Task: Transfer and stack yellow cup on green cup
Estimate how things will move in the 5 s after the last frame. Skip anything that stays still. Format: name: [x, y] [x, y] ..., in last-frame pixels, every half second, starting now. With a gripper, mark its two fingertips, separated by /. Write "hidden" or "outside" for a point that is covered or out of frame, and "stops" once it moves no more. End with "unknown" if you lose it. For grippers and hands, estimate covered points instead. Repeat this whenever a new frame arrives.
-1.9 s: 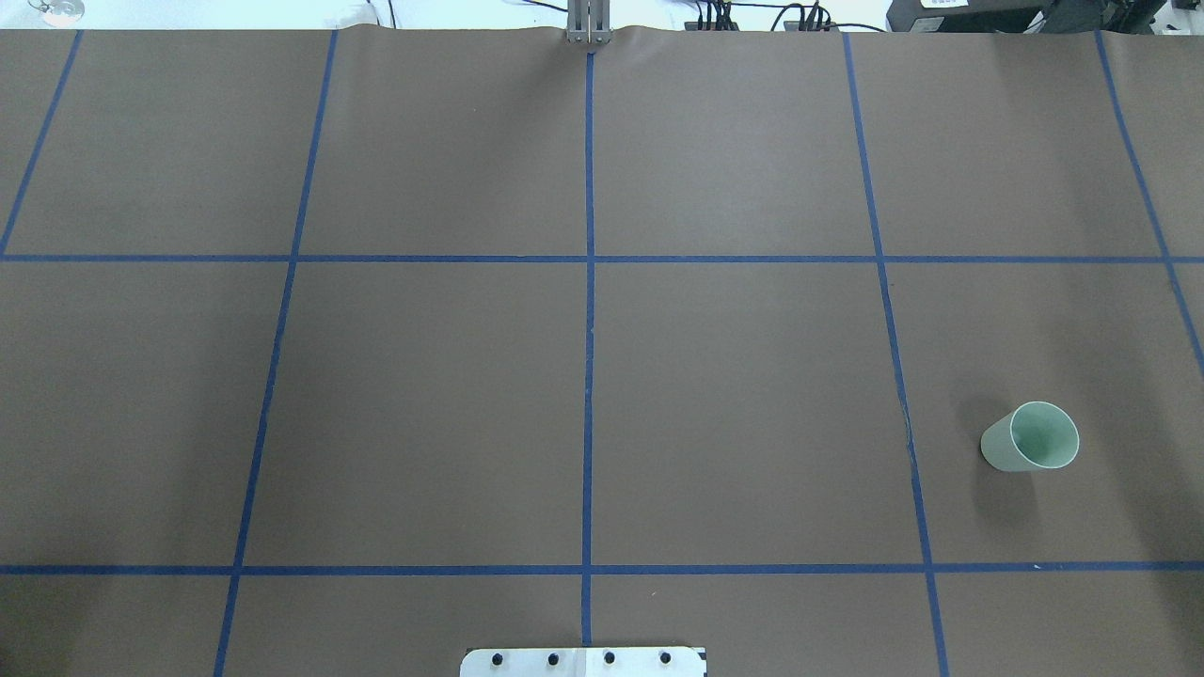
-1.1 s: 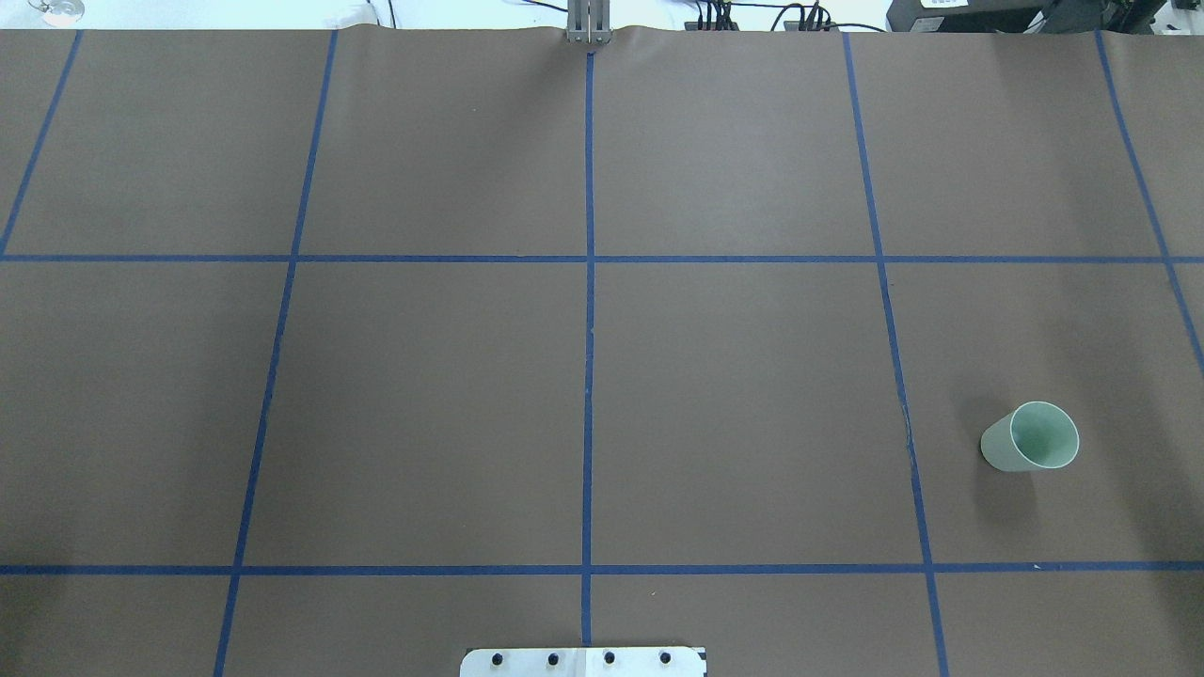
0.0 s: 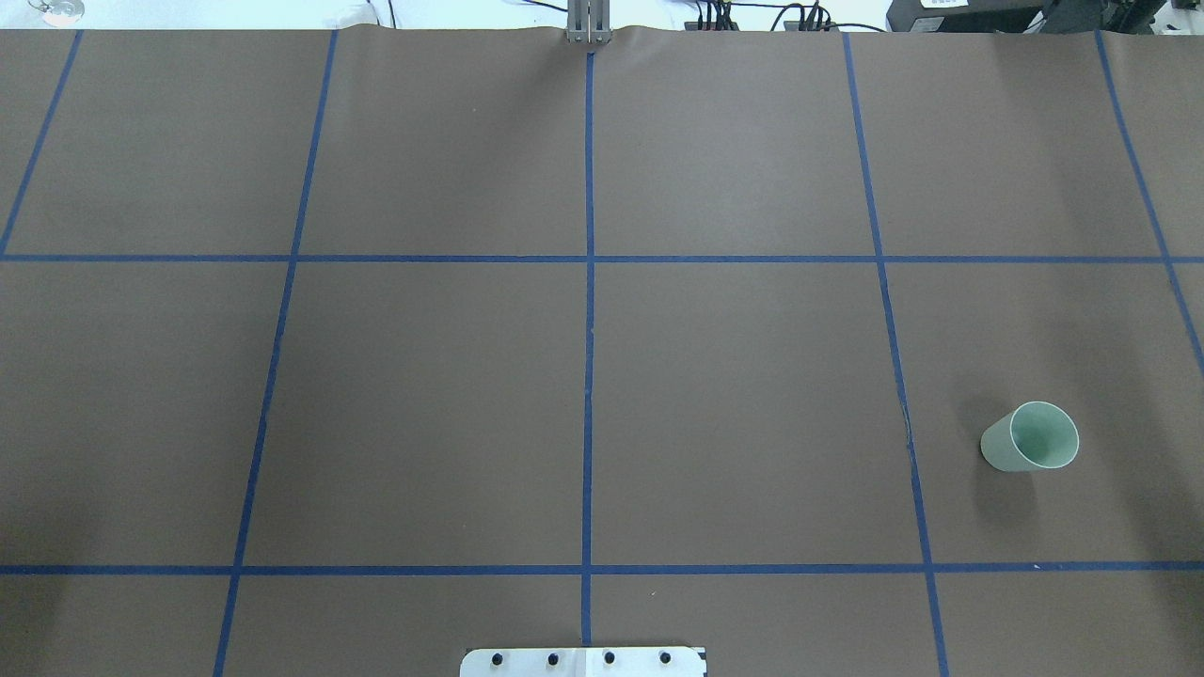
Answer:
yellow cup: hidden hidden hidden hidden hidden [68, 66] [215, 109] [363, 184] [444, 237] [503, 280] [517, 308]
robot's left gripper: outside outside outside outside outside outside/[61, 55] [212, 86]/[266, 85] [377, 168]/[415, 183] [494, 238]/[525, 266] [517, 262]/[546, 293] [532, 291]/[558, 323]
robot's right gripper: outside outside outside outside outside outside outside outside [1202, 236]/outside [952, 197]/[1017, 201] [763, 228]/[833, 238]

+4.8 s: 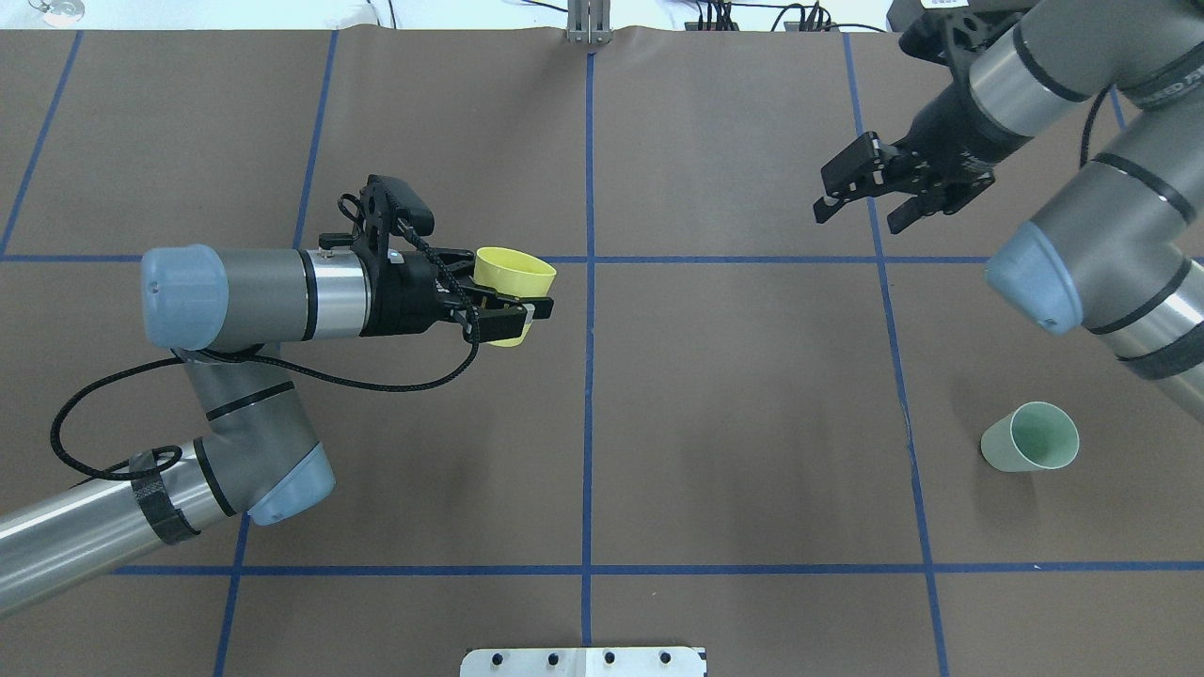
yellow cup: [510, 293] [527, 328] [541, 345] [546, 353] [547, 351] [554, 348] [565, 345] [576, 343] stops
robot's left gripper: [524, 276]/[552, 307] [544, 309]/[566, 345] [573, 327]/[586, 376] [571, 334]/[582, 384] [571, 330]/[583, 381] [575, 320]/[586, 375] [591, 315]/[603, 372] [600, 318]/[611, 375] stops
robot's right gripper: [823, 215]/[891, 224] [720, 249]/[790, 259] [677, 267]/[750, 276] [651, 284]/[724, 291] [636, 302]/[709, 306] [622, 322]/[693, 323] [601, 324]/[667, 328] [590, 319]/[654, 324] [596, 321]/[649, 325] [599, 328]/[648, 333] [596, 340]/[642, 344]

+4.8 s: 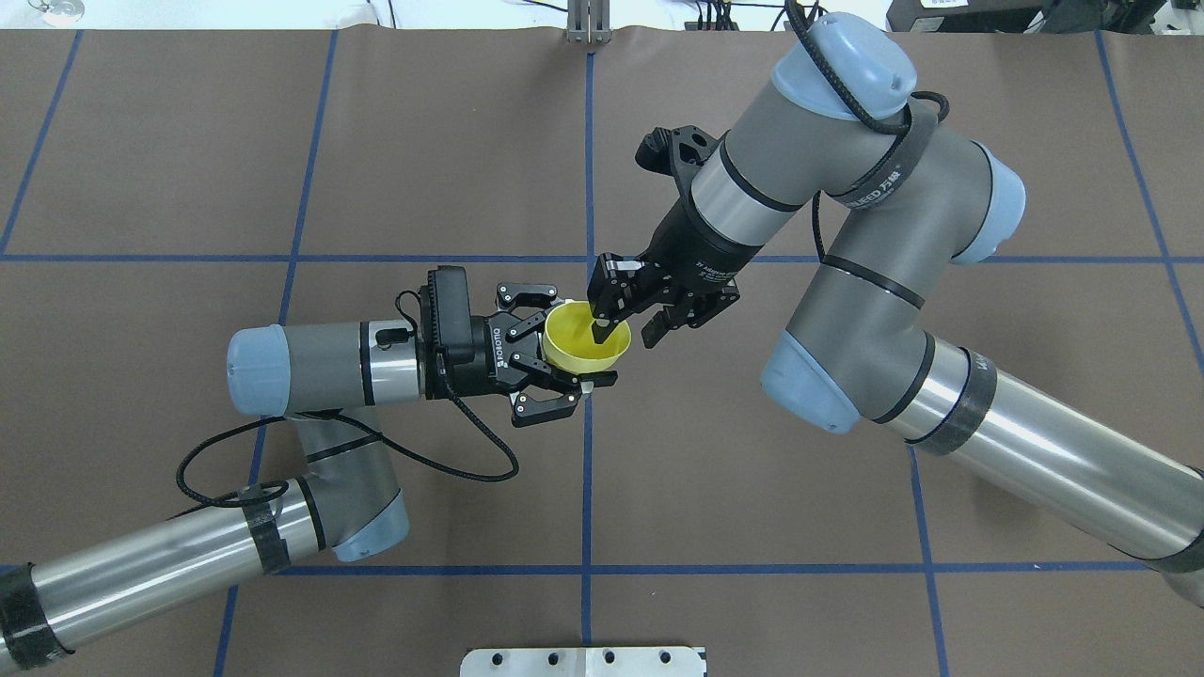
yellow cup: [585, 342] [586, 342] [587, 342] [589, 340] [593, 337] [596, 334] [616, 323] [651, 306] [688, 272] [754, 242] [843, 225]
robot's left gripper: [607, 319]/[618, 377] [610, 318]/[621, 376] [609, 318]/[621, 376] [610, 317]/[622, 375] [607, 308]/[621, 380] [601, 300]/[618, 378] [599, 301]/[617, 379] [597, 301]/[615, 378] [575, 245]/[601, 315] [492, 152]/[533, 211] [337, 75]/[394, 124]
robot's right gripper: [598, 336]/[644, 339] [599, 343]/[639, 346] [613, 346]/[625, 347] [617, 346]/[621, 346] [617, 345]/[621, 345] [621, 343]/[624, 343] [645, 327]/[648, 327] [680, 313]/[683, 313] [714, 277]/[717, 278] [759, 228]/[762, 229] [840, 169]/[843, 170]

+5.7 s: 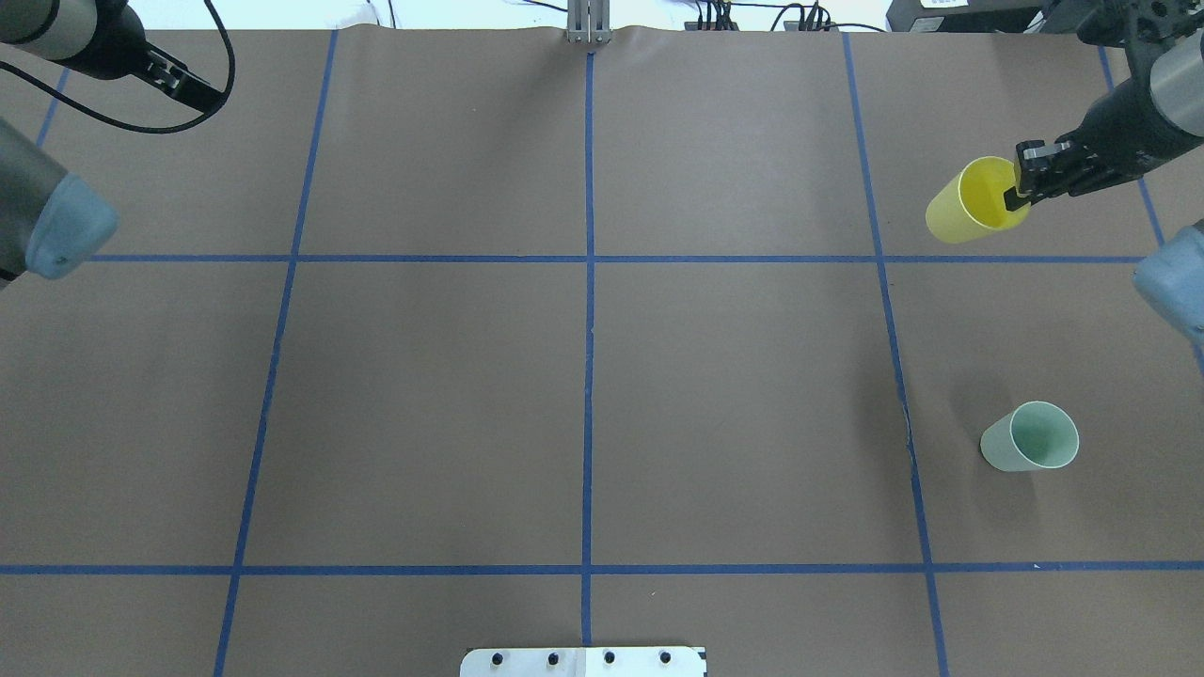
yellow cup: [976, 201] [1023, 275] [1067, 346] [1067, 385] [1060, 404] [1052, 415] [1045, 426] stops
robot's left gripper: [151, 52]/[216, 98] [86, 70]/[151, 119] [46, 109]/[110, 158] [41, 116]/[105, 164] [40, 114]/[104, 163] [43, 117]/[106, 165] [39, 116]/[103, 163] outside/[26, 148] outside outside outside
robot's right gripper: [1008, 203]/[1011, 203] [1071, 280]/[1074, 280] [1101, 340]/[1104, 340] [1097, 382]/[1101, 381] [1093, 396]/[1096, 395] [1090, 399]/[1094, 398] [1061, 398]/[1108, 389] [1106, 307]/[1193, 301] outside outside outside

